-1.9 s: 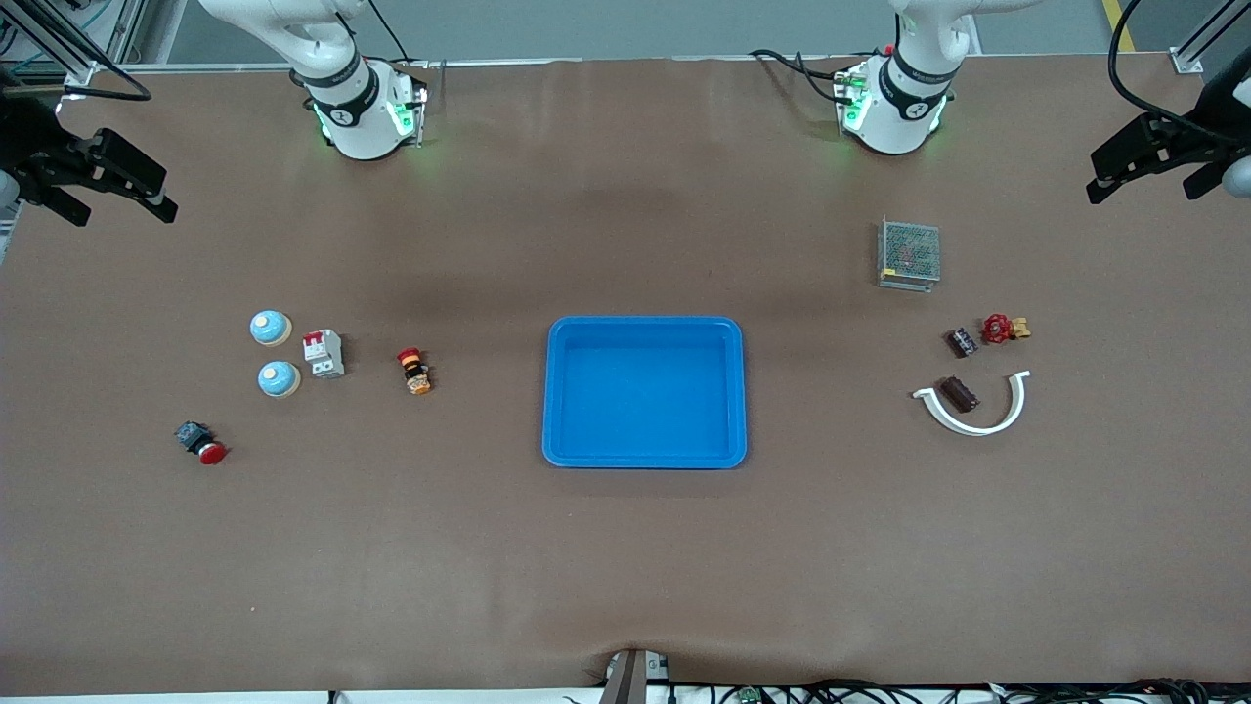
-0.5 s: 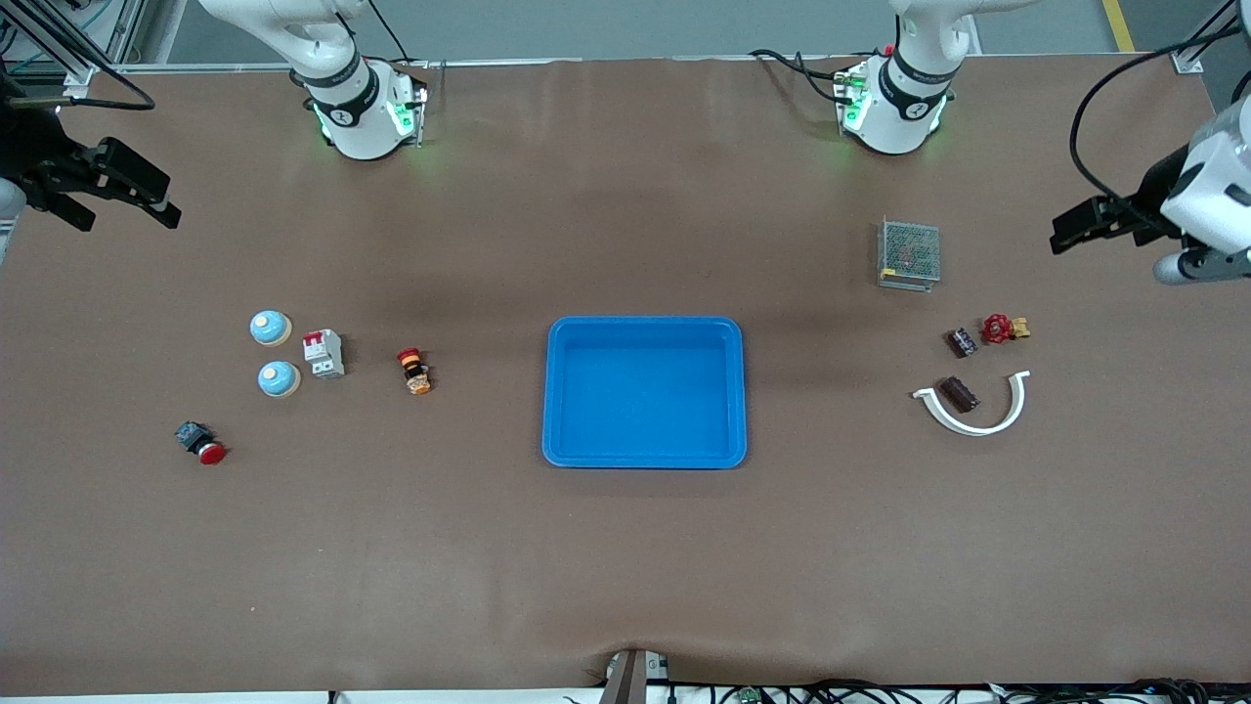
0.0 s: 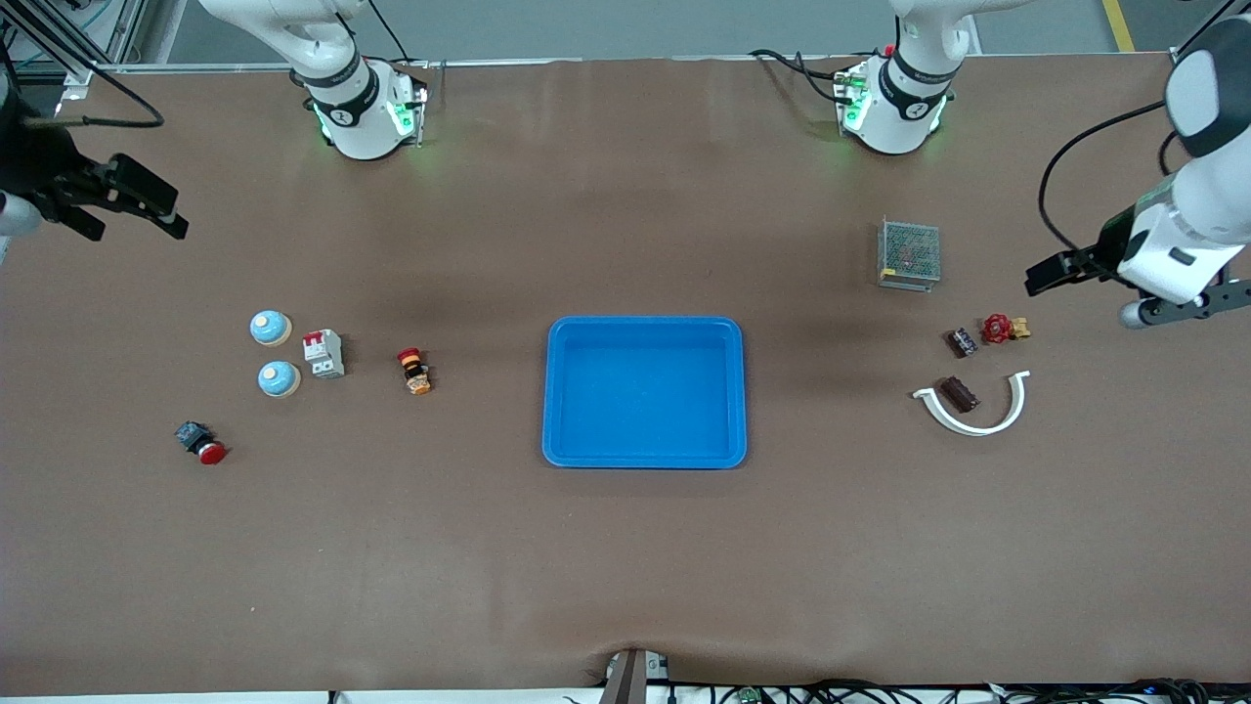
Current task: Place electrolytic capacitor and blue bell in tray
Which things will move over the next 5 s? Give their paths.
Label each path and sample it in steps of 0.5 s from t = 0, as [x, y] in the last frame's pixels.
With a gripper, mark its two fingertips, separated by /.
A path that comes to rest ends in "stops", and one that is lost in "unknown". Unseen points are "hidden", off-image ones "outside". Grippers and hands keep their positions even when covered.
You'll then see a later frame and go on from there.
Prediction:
black electrolytic capacitor: [962, 342] [962, 342] [962, 342] [962, 342] [962, 342] [960, 346] [958, 349] [927, 357] [853, 376] [788, 386] [744, 384]
robot's left gripper: [1031, 290]/[1094, 276] [991, 317]/[1042, 296] [977, 336]/[1018, 314] [967, 342]/[997, 324] [954, 349]/[979, 331] [947, 353]/[971, 336] [948, 351]/[962, 341] [923, 359]/[935, 347] [851, 372]/[860, 357] [755, 391]/[762, 373] [699, 375]/[705, 358]
robot's right gripper: [108, 235]/[184, 234] [172, 289]/[236, 291] [204, 320]/[262, 323] [216, 338]/[269, 338] [221, 346]/[272, 345] [243, 345]/[291, 343] [238, 338]/[285, 335] [241, 333]/[288, 331] [246, 331]/[290, 329] [245, 319]/[279, 316] [234, 319]/[269, 314]

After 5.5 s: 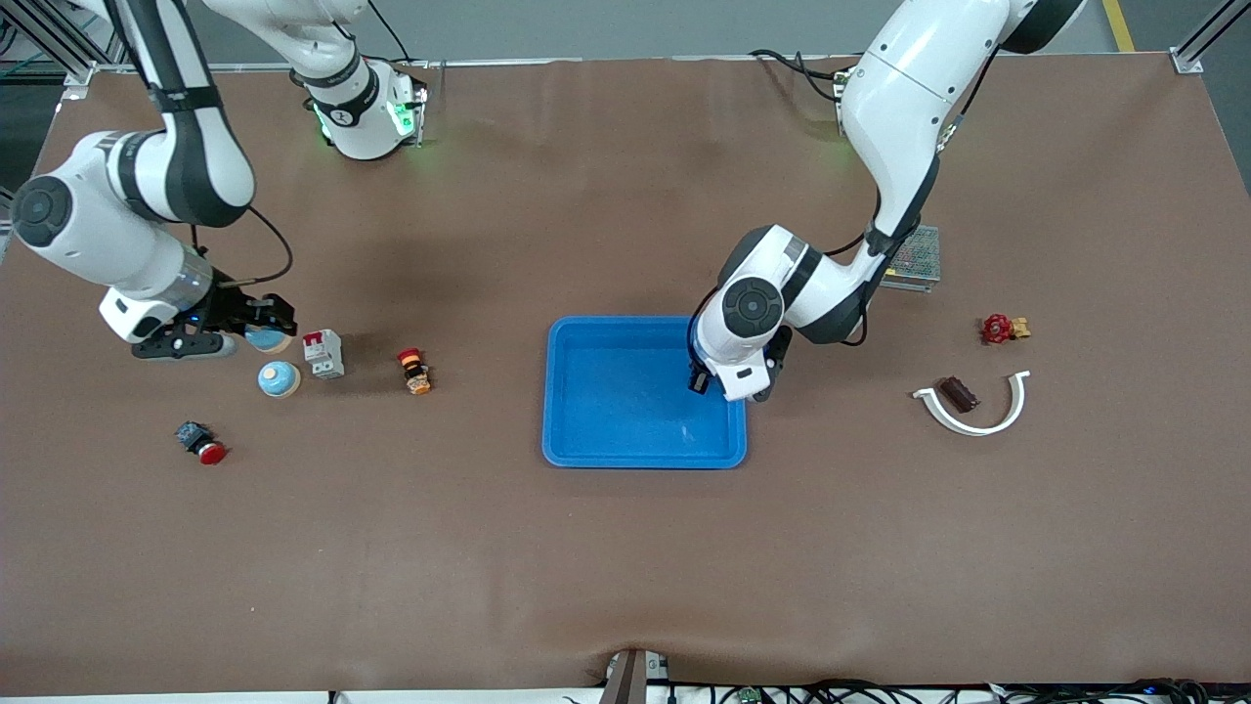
blue bell: [266, 334] [360, 332] [457, 327] [524, 333] [570, 345] [584, 364] [583, 387] [582, 409] [581, 421] stops
black electrolytic capacitor: [698, 381] [702, 373] [706, 360] stops
robot's left gripper: [696, 373]/[705, 351] [710, 391]/[728, 343] [818, 393]/[841, 341] [881, 387]/[912, 340] [944, 390]/[979, 347] [972, 397]/[1003, 362] [968, 397]/[994, 369] [957, 401]/[982, 375] [954, 392]/[969, 376] [958, 387]/[971, 375] [956, 366]/[971, 353]
robot's right gripper: [256, 334]/[294, 331] [347, 330]/[385, 334] [445, 319]/[481, 329] [534, 316]/[568, 328] [567, 331]/[599, 348] [565, 357]/[596, 375] [566, 380]/[596, 399] [572, 390]/[601, 410] [570, 406]/[599, 428] stops

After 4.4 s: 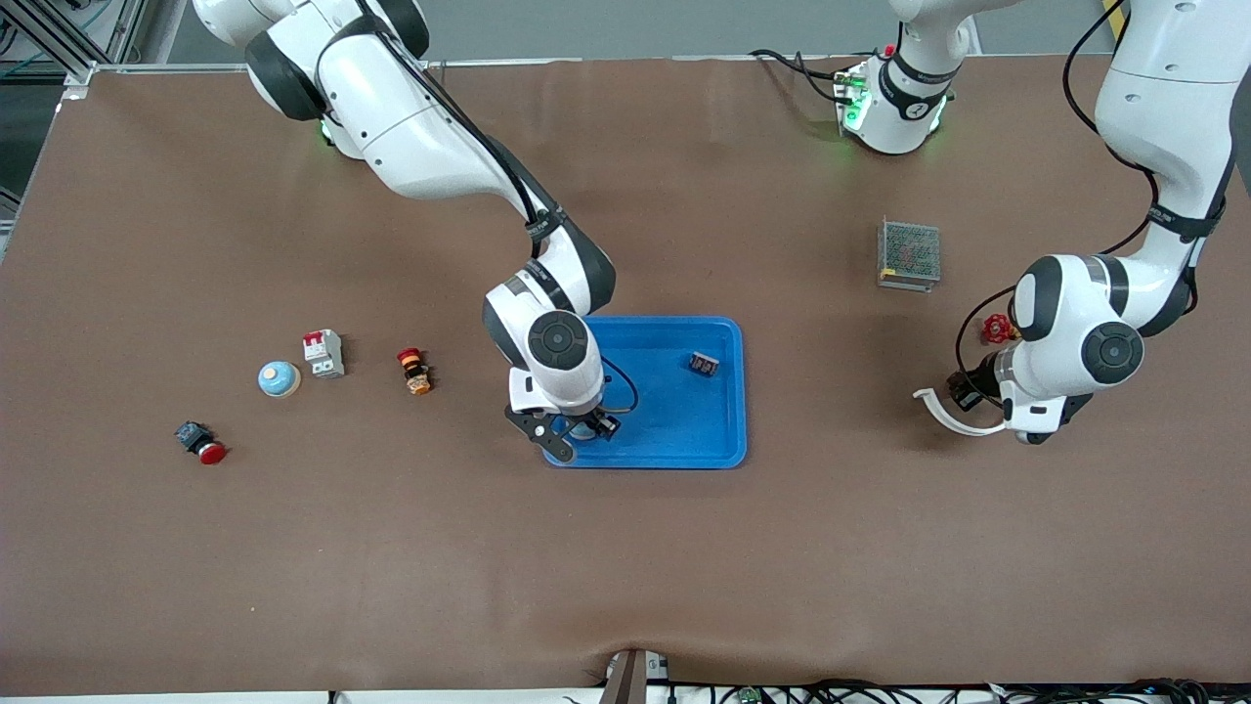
dark brown electrolytic capacitor: [964, 391] [968, 374] [927, 376] [871, 385] [802, 398] [734, 410] [698, 414] [684, 417] stops
robot's left gripper: [955, 390]/[969, 377] [960, 369]/[975, 357] [926, 365]/[940, 350] [870, 376]/[882, 360] [794, 393]/[803, 375] [732, 403]/[740, 385] [687, 413]/[693, 395] [677, 413]/[683, 396] [678, 430]/[692, 390] [699, 417]/[717, 367] [746, 407]/[764, 356]
robot's right gripper: [571, 409]/[600, 430] [572, 410]/[600, 431] [564, 407]/[602, 437] [550, 404]/[591, 434] [534, 406]/[577, 436] [466, 407]/[521, 425] [378, 427]/[441, 429] [252, 441]/[316, 432] [181, 438]/[242, 435] [192, 433]/[250, 429] [217, 422]/[272, 418]

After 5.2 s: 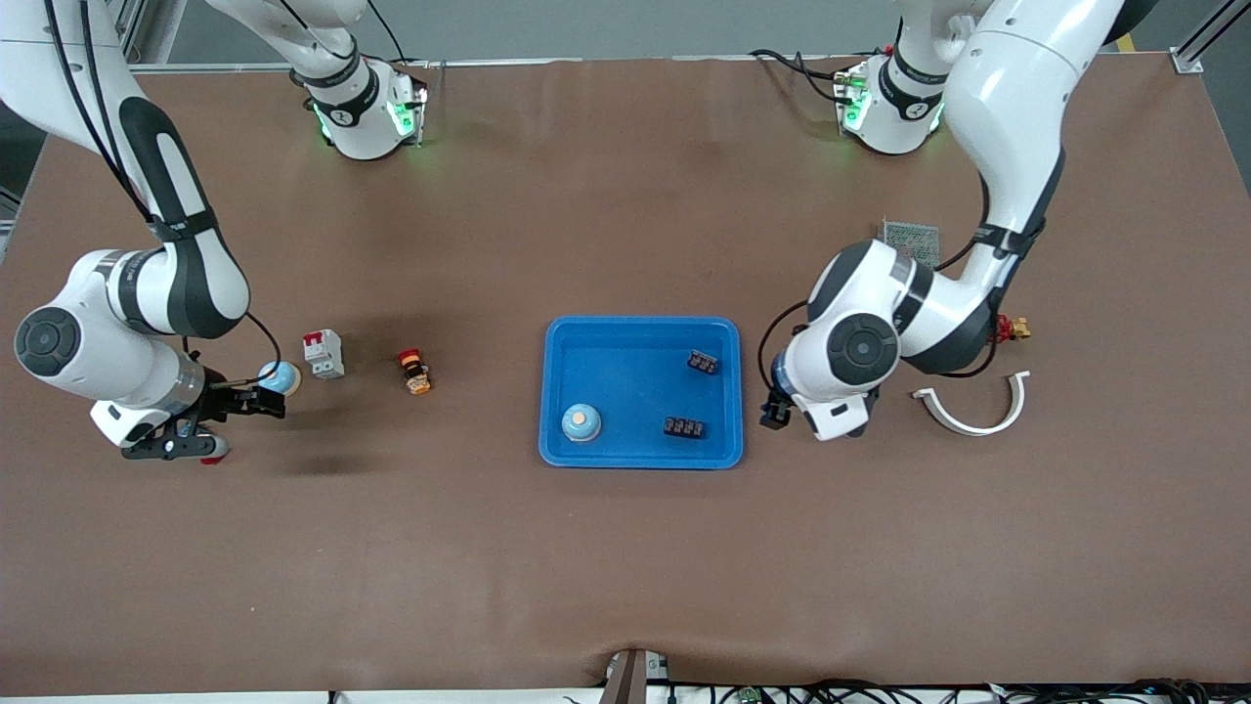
robot's left gripper: [767, 407]/[785, 354] [837, 388]/[870, 336] [899, 351]/[953, 312] [955, 343]/[1021, 316] [989, 322]/[1061, 298] [1016, 298]/[1095, 284] [1037, 273]/[1117, 264] stops
robot's right gripper: [225, 416]/[279, 413] [219, 406]/[271, 405] [238, 401]/[288, 400] [249, 395]/[298, 394] [246, 392]/[294, 391] [254, 384]/[301, 383] [255, 380]/[302, 379] [253, 379]/[300, 378] [256, 378]/[302, 376] [262, 377]/[295, 376] [247, 380]/[282, 379]

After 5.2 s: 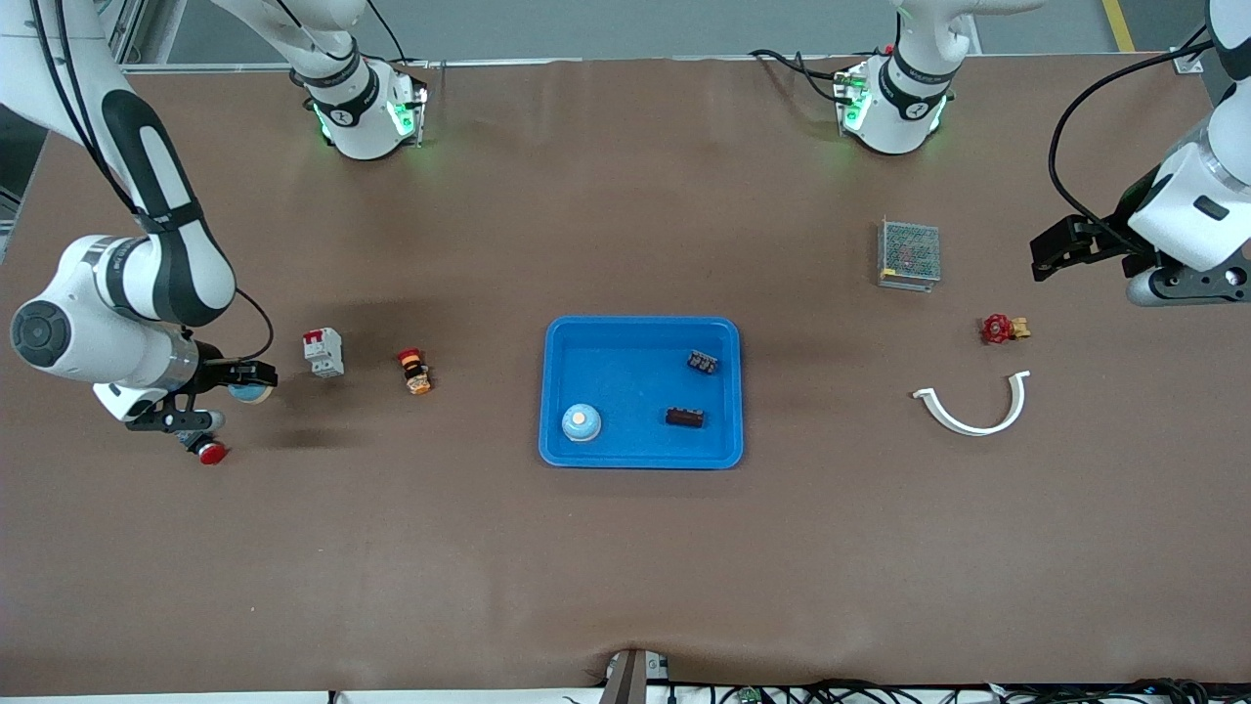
blue bell: [248, 385] [266, 394] [325, 397] [406, 389] [479, 374] [534, 367] [574, 370] [578, 366] stops
robot's right gripper: [236, 381]/[272, 380] [242, 389]/[281, 391] [318, 384]/[355, 394] [392, 375]/[428, 390] [471, 360]/[504, 379] [527, 346]/[557, 367] [566, 353]/[593, 375] [569, 349]/[597, 371] stops

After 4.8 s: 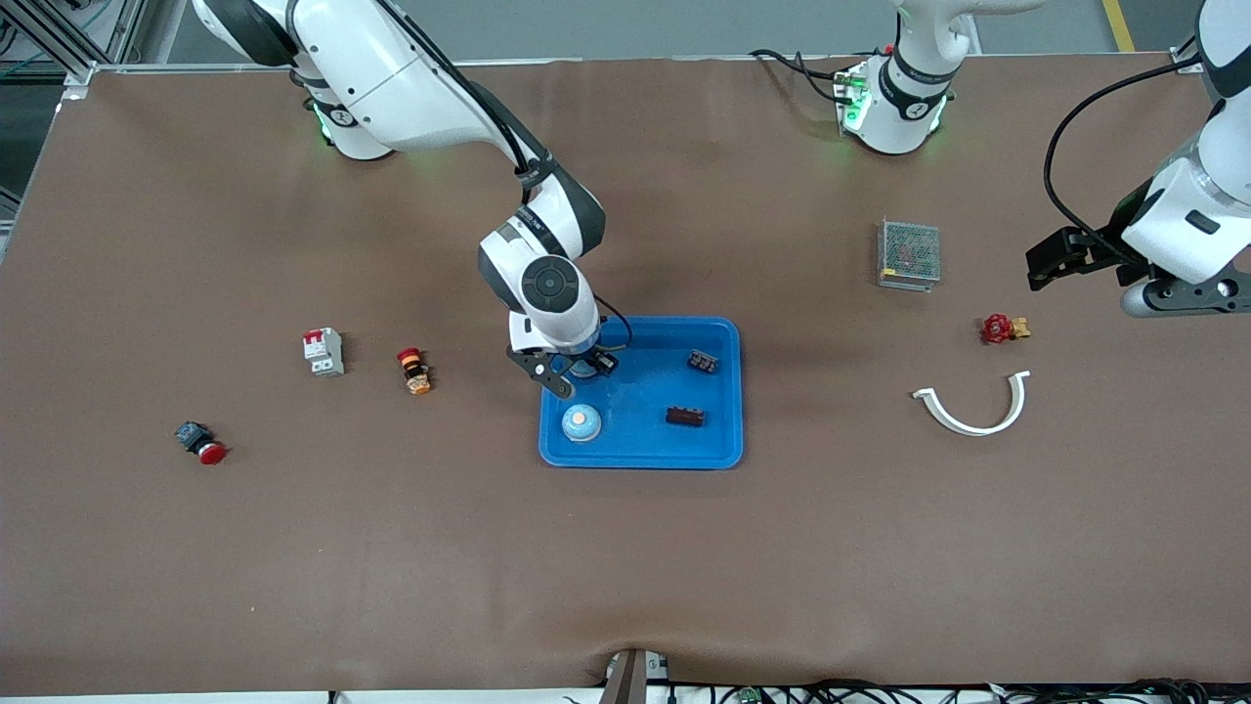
robot's right gripper: [573, 346]/[600, 367] [576, 350]/[603, 370] [576, 350]/[603, 371] [573, 348]/[611, 377] [569, 345]/[610, 372] [540, 362]/[587, 385] [460, 391]/[514, 407] [362, 406]/[422, 410] [257, 411]/[318, 415] [185, 410]/[247, 414] [126, 368]/[196, 369]

